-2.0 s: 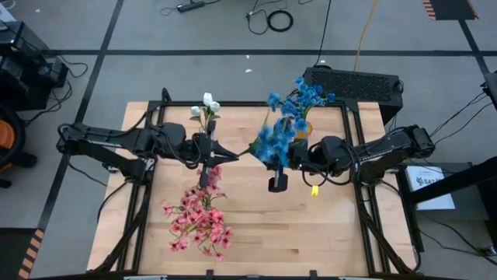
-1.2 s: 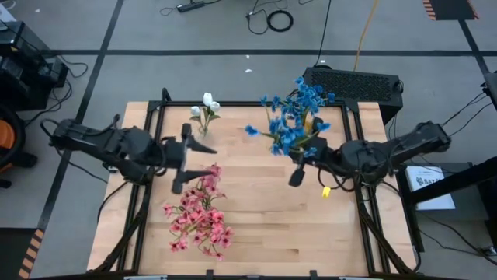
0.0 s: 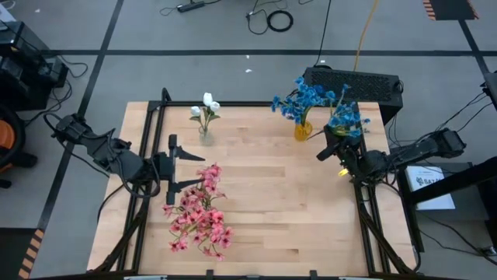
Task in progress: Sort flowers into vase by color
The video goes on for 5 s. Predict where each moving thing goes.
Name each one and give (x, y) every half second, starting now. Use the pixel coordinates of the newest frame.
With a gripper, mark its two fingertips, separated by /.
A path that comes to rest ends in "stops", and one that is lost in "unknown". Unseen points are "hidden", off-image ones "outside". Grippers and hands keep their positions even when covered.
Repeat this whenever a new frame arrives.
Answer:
blue flower sprig: (343, 117) (352, 111) (341, 108) (337, 108) (333, 109) (330, 111) (326, 114) (322, 116) stops
robot's left gripper: (206, 160)/(205, 179) (206, 159)/(205, 179) (206, 159)/(205, 179) (206, 157)/(206, 176) (206, 164)/(206, 170) (206, 165)/(206, 168) (206, 165)/(206, 169) (206, 165)/(206, 169) (205, 165)/(205, 169) (205, 166)/(205, 169) (196, 155)/(196, 159)
robot's right gripper: (325, 126)/(325, 126) (331, 118)/(331, 118) (325, 116)/(325, 116) (322, 115)/(322, 115) (318, 116)/(318, 116) (315, 118)/(318, 116) (315, 118)/(320, 115) (310, 124)/(318, 120) (310, 128)/(319, 124) (309, 138)/(318, 133) (303, 158)/(307, 150)

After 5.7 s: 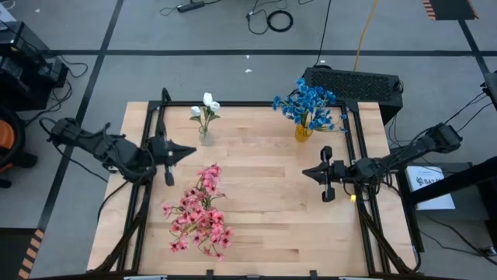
robot's left gripper: (197, 148)/(197, 148) (196, 160)/(196, 160) (199, 167)/(199, 167) (198, 170)/(198, 170) (197, 170)/(197, 170) (193, 167)/(193, 167) (192, 167)/(192, 167) (192, 166)/(192, 166) (192, 166)/(192, 166) (193, 163)/(193, 163) (195, 158)/(195, 158)
robot's right gripper: (302, 172)/(302, 172) (300, 173)/(300, 173) (299, 170)/(299, 170) (297, 168)/(297, 168) (297, 171)/(297, 171) (303, 171)/(303, 171) (309, 170)/(309, 170) stops

